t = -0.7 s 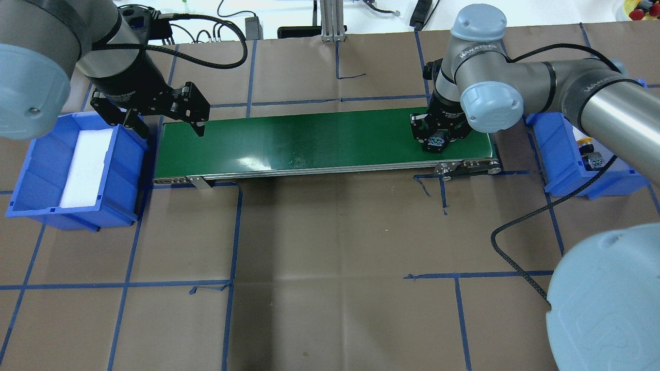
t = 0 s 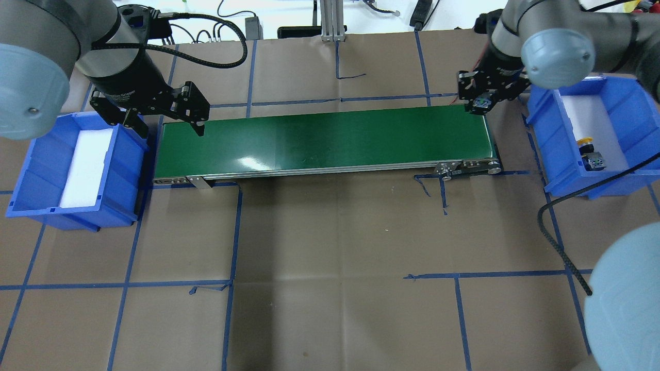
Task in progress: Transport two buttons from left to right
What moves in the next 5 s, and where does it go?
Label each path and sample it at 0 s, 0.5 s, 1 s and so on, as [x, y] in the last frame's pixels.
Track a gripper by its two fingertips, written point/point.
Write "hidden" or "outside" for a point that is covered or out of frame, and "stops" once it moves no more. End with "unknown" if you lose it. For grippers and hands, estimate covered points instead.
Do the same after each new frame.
red-capped black push button: [480, 103] [548, 72] [610, 74] [605, 86] [597, 99] [590, 109] [582, 119] stops
robot's right gripper: [471, 107]/[490, 107] [549, 72]/[569, 70] [603, 81]/[622, 77] [596, 99]/[613, 95] [583, 121]/[599, 117] [577, 130]/[592, 127] [574, 127]/[592, 124] [575, 118]/[601, 112] [593, 83]/[631, 73] [544, 73]/[590, 63] [476, 94]/[530, 96]

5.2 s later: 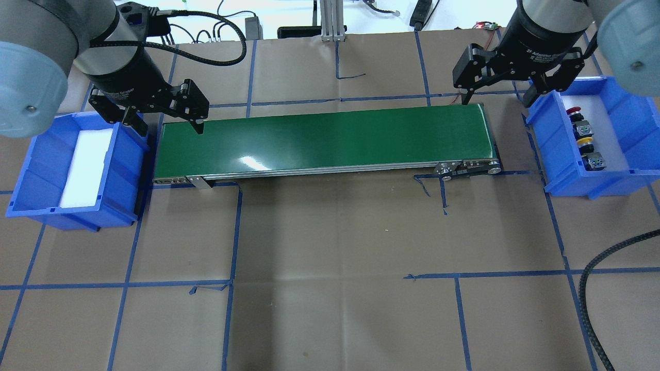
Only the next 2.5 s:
robot's right gripper: [467, 101]/[523, 103] [460, 115]/[518, 117] [448, 123]/[505, 123] stops

